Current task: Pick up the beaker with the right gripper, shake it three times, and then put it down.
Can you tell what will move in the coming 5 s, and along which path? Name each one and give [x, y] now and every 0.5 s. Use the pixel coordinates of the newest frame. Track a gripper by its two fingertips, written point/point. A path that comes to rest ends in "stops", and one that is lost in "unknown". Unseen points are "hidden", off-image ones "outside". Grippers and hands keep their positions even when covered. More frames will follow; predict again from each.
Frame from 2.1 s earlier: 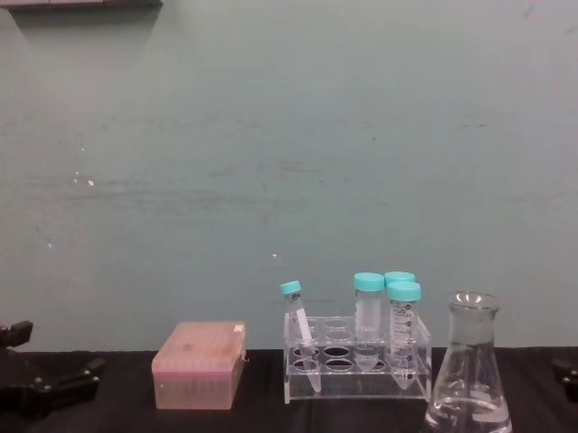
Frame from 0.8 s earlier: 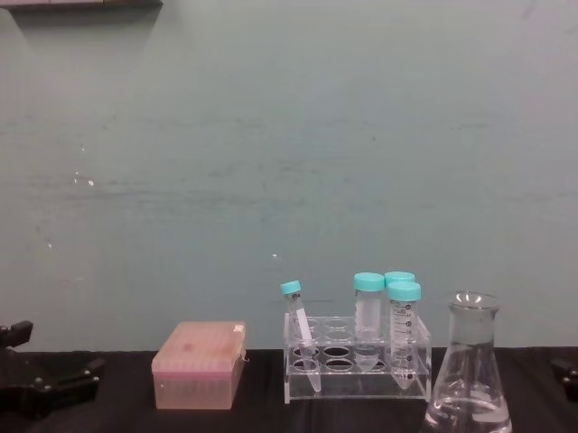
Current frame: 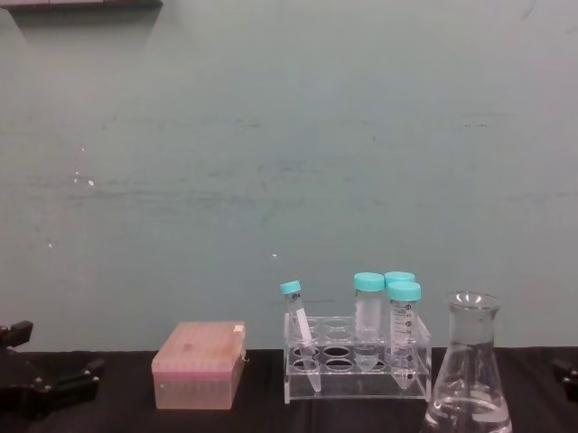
clear conical flask with liquid: [470, 385] [470, 385] [470, 385] [470, 385] [470, 385] [470, 385] [470, 385] [470, 385] [470, 385] [471, 385] [474, 373]
robot's right gripper: [557, 384]/outside [557, 384]/outside [561, 363]/outside [535, 234]/outside [465, 235]/[526, 225] [452, 319]/[511, 301] [449, 350]/[506, 329] [432, 361]/[487, 339] [431, 360]/[488, 339] [436, 357]/[483, 339] [447, 352]/[473, 343]

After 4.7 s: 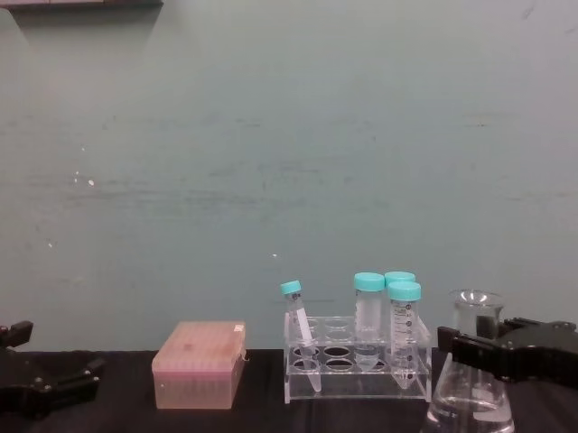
clear conical flask with liquid: [472, 385] [475, 365] [478, 345] [468, 309] [456, 292] [507, 319] [558, 323] [563, 305] [502, 309] [498, 326] [493, 343]
robot's right gripper: [441, 354]/[477, 341] [447, 352]/[473, 343] [452, 321]/[478, 312] [465, 261]/[490, 267] [483, 236]/[497, 262] [487, 262]/[509, 277] [546, 307]/[563, 277] [534, 295]/[550, 262] [474, 264]/[500, 259] [465, 306]/[490, 300] [462, 314]/[487, 307]

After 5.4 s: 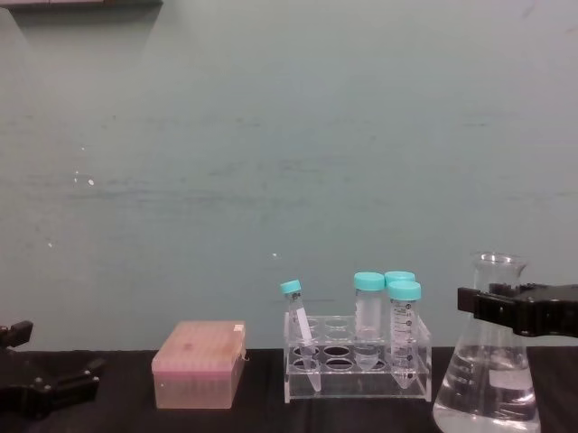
clear conical flask with liquid: [490, 356] [469, 318] [448, 279] [446, 298] [507, 321] [567, 345] [572, 336] [564, 336] [501, 339] [494, 339] [493, 339]
robot's right gripper: [462, 314]/[487, 307] [461, 300]/[486, 297] [486, 222]/[492, 252] [472, 244]/[482, 273] [488, 286]/[513, 284] [511, 333]/[527, 302] [512, 331]/[526, 297] [510, 328]/[527, 297] [470, 292]/[496, 285] stops

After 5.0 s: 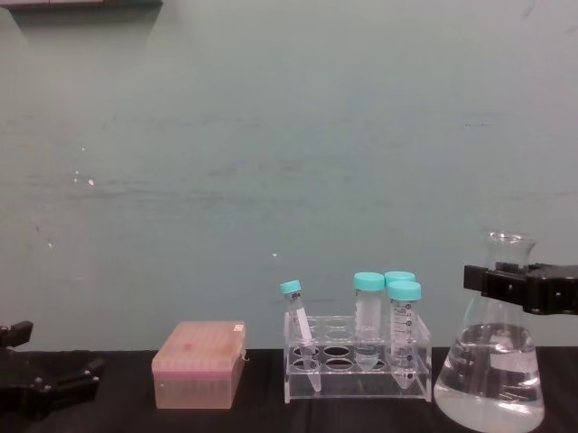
clear conical flask with liquid: [493, 339] [471, 311] [451, 280] [446, 283] [461, 305] [481, 329] [563, 346] [576, 326] [576, 313] [532, 329] [519, 337]
robot's right gripper: [468, 291]/[493, 286] [461, 263]/[484, 267] [469, 208]/[481, 233] [474, 220]/[484, 249] [480, 229]/[490, 259] [486, 267]/[506, 286] [531, 322]/[554, 302] [559, 317]/[573, 282] [562, 304]/[575, 268] [494, 290]/[519, 276] [479, 300]/[505, 291]

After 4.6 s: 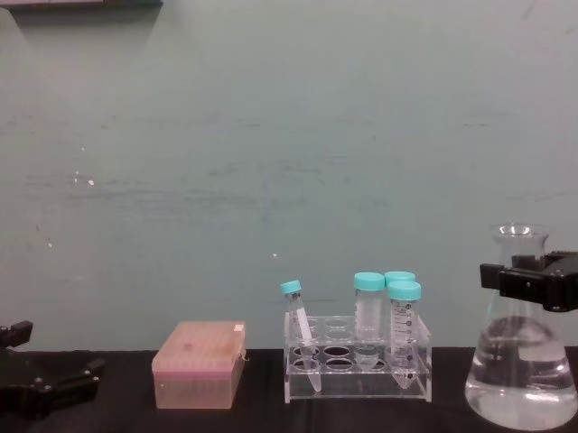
clear conical flask with liquid: [521, 334] [518, 338] [515, 341] [510, 343] [518, 349] [526, 349] [504, 353] [490, 363] [487, 374] [487, 379] [485, 380]
robot's right gripper: [485, 290]/[510, 279] [479, 300]/[505, 291] [478, 299]/[504, 289] [476, 298]/[502, 289] [478, 308]/[503, 298] [495, 308]/[520, 298] [476, 309]/[500, 300] [463, 321]/[487, 314] [458, 332]/[481, 325] [465, 340]/[489, 334] [462, 338]/[486, 333]

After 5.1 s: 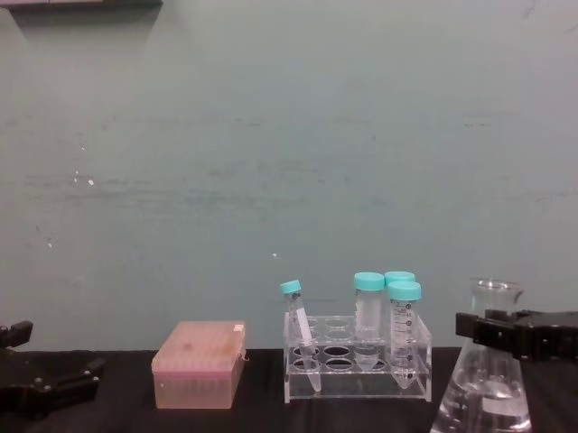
clear conical flask with liquid: [484, 380] [480, 385] [478, 386] [477, 383] [482, 366] [477, 348] [482, 360] [480, 368] [476, 373] [471, 379] [471, 381]
robot's right gripper: [460, 339]/[483, 333] [452, 347]/[476, 341] [452, 347]/[476, 341] [450, 344]/[474, 339] [457, 324]/[481, 319] [451, 297]/[476, 293] [454, 316]/[479, 312] [459, 327]/[484, 323] [454, 329]/[479, 325] [447, 335]/[472, 331] [446, 341]/[470, 337]

